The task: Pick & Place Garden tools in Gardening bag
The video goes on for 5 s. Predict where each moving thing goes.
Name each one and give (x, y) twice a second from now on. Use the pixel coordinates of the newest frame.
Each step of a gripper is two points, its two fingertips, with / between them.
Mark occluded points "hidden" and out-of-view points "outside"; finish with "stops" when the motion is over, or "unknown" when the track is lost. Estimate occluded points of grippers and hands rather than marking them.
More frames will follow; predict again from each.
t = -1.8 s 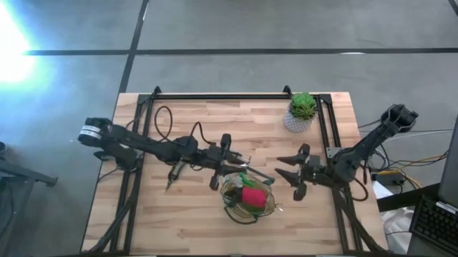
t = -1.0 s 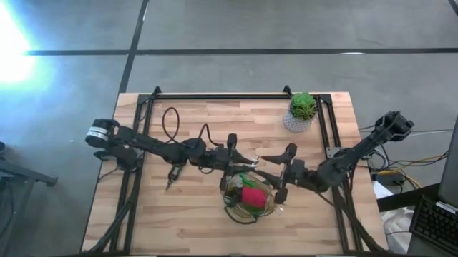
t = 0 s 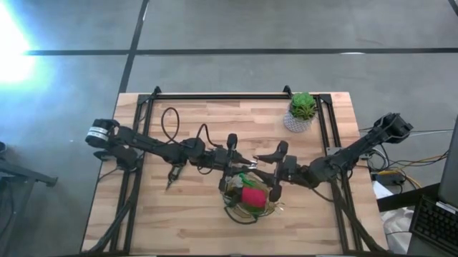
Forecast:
small hand rake: (253, 163) (253, 163) (253, 163) (259, 168) (271, 177) (276, 182) (276, 187) (272, 193) (269, 196) (268, 198) (267, 200)
robot's left gripper: (255, 166)/(255, 169) (255, 166)/(255, 169) (255, 166)/(254, 170) (256, 158)/(254, 174) (244, 157)/(242, 174) (243, 156)/(242, 173) stops
robot's right gripper: (250, 168)/(253, 157) (249, 165)/(250, 160) (249, 165)/(249, 162) (250, 164)/(251, 162) (274, 176)/(274, 173) (277, 187)/(278, 185) (273, 191)/(274, 189) (269, 196)/(270, 194) (268, 199)/(268, 197) (267, 201)/(267, 199) (266, 204)/(267, 202)

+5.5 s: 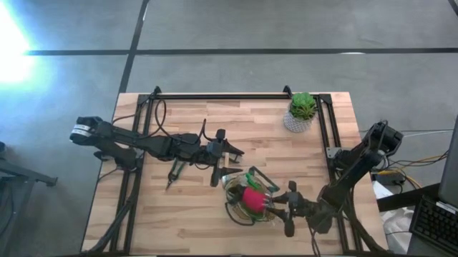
green pruning shears: (175, 173) (175, 173) (175, 173) (175, 173) (175, 173) (175, 173) (177, 172) (179, 169) (182, 167) (200, 162) (207, 162)
robot's left gripper: (244, 153)/(243, 170) (242, 154)/(240, 170) (220, 152)/(220, 167) (183, 147)/(192, 156) (170, 149)/(180, 157) (169, 149)/(178, 159) (170, 151)/(179, 159) (173, 159)/(179, 165) (184, 160)/(185, 161) (208, 155)/(208, 156) (222, 159)/(221, 161)
robot's right gripper: (266, 208)/(267, 201) (268, 208)/(269, 198) (273, 201)/(273, 194) (274, 196)/(274, 192) stops

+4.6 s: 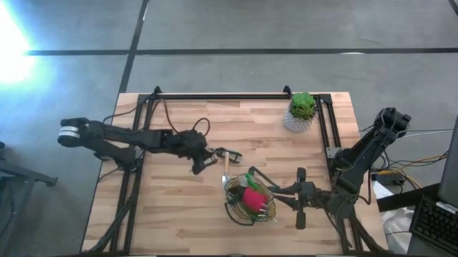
green pruning shears: (205, 161) (208, 162) (211, 162) (215, 162) (221, 167) (223, 175) (225, 181) (227, 184) stops
robot's left gripper: (211, 155)/(211, 156) (222, 159)/(222, 161) (216, 159)/(215, 161) (222, 156)/(221, 157) (226, 162)/(225, 164) (229, 165)/(228, 167) (230, 175)/(229, 176) (234, 175)/(233, 176) (232, 180)/(232, 181) (237, 182)/(236, 183) (238, 182)/(236, 185)
robot's right gripper: (273, 195)/(274, 192) (272, 192)/(272, 189) (270, 167)/(271, 164) (279, 144)/(280, 142) (282, 134)/(283, 132) (280, 138)/(281, 136) stops

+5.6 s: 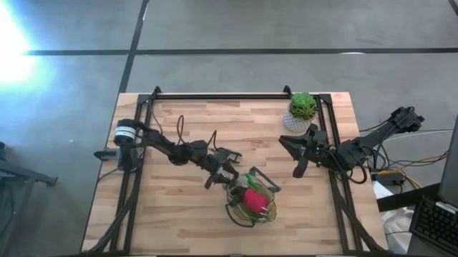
robot's left gripper: (238, 176)/(234, 184) (235, 175)/(230, 185) (234, 174)/(230, 184) (233, 174)/(228, 183) (229, 167)/(225, 176) (225, 143)/(228, 152) (221, 151)/(228, 156) (221, 154)/(228, 158) (221, 160)/(229, 164) (223, 163)/(231, 167) (226, 163)/(228, 165)

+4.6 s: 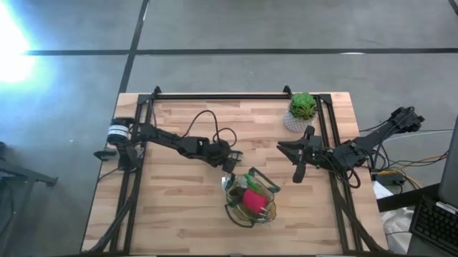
small wooden-handled trowel: (226, 170) (220, 168) (214, 165) (207, 151) (212, 139) (216, 142) (220, 150) (221, 160) (225, 179) (229, 199) (235, 206)
robot's left gripper: (223, 163)/(231, 167) (226, 164)/(228, 165) (222, 160)/(224, 162) (215, 145)/(217, 147) (220, 128)/(222, 131) (227, 141)/(228, 145) (227, 146)/(227, 151) (227, 161)/(227, 166) (230, 187)/(230, 192) (236, 209)/(236, 214) (238, 208)/(239, 213)

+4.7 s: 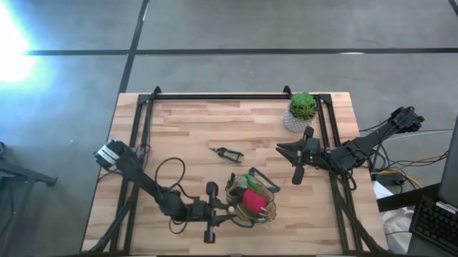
small wooden-handled trowel: (231, 207) (237, 206) (241, 205) (242, 206) (243, 208) (243, 212) stops
robot's left gripper: (237, 211)/(237, 215) (242, 208)/(243, 212) (246, 204)/(246, 209) (247, 206)/(247, 210) (247, 211)/(248, 215) (248, 215)/(248, 219) (249, 213)/(249, 217) (249, 212)/(250, 219) (250, 213)/(250, 221) (249, 211)/(249, 223) (248, 212)/(247, 224)

